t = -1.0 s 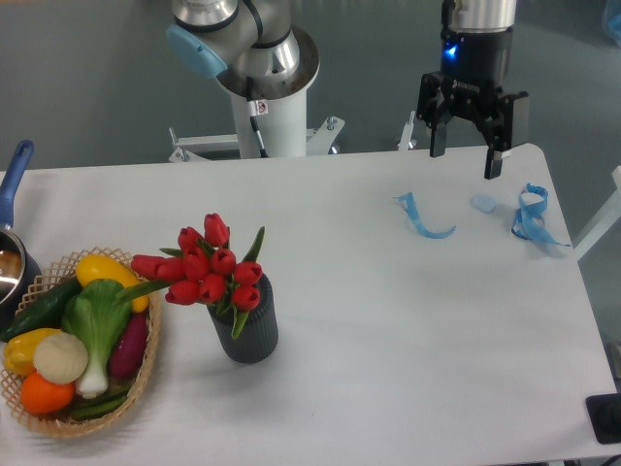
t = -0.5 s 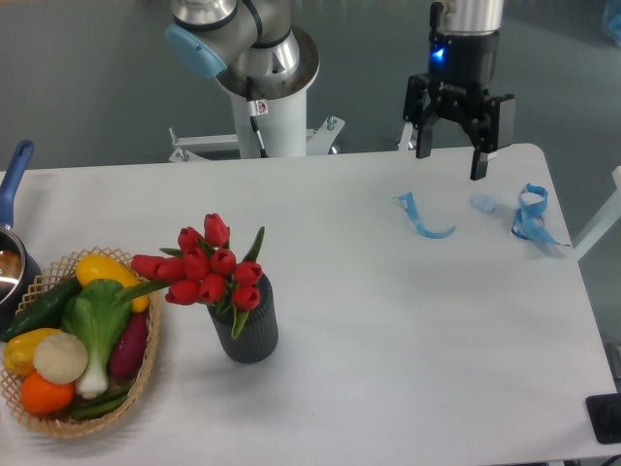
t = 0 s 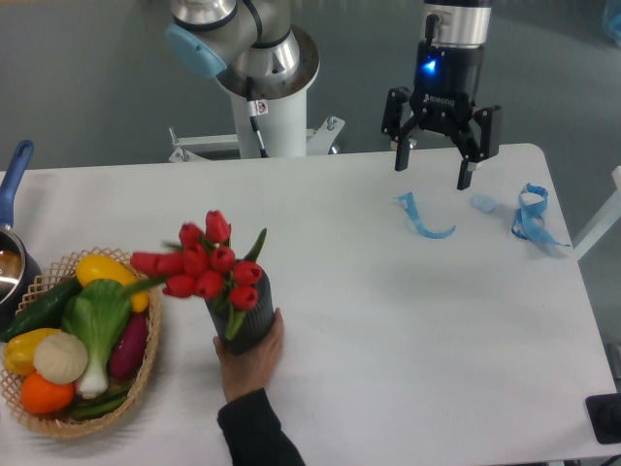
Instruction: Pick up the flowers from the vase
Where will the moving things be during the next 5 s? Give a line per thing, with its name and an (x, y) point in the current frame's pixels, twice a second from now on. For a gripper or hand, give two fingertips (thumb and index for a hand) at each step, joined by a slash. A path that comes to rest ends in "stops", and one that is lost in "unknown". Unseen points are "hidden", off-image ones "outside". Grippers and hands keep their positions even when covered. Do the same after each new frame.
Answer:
red tulip bouquet: (207, 271) (194, 252) (194, 252) (194, 252) (194, 252) (194, 252) (194, 252) (190, 250) (189, 251) (189, 236) (185, 206)
dark ribbed vase: (240, 310) (233, 296) (233, 296) (233, 296) (233, 296) (233, 296) (233, 296) (231, 298) stops
human hand: (215, 338)/(278, 310) (195, 396)/(240, 367) outside outside outside outside outside outside outside outside outside
gripper: (459, 186)/(401, 170) (453, 189)/(395, 171) (370, 220)/(322, 194) (314, 244)/(270, 209) (277, 256)/(238, 218) (251, 263)/(216, 223) (228, 273)/(197, 230) (223, 277)/(196, 241) (215, 272)/(201, 253) (221, 270)/(203, 251) (208, 237)/(186, 217)

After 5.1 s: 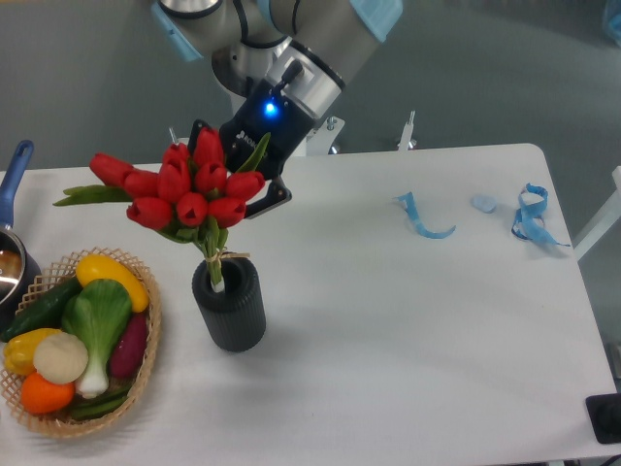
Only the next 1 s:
red tulip bouquet: (184, 199) (202, 179) (256, 148)
gripper: (205, 230)/(182, 210) (227, 211)/(201, 191) (273, 186)/(245, 169)

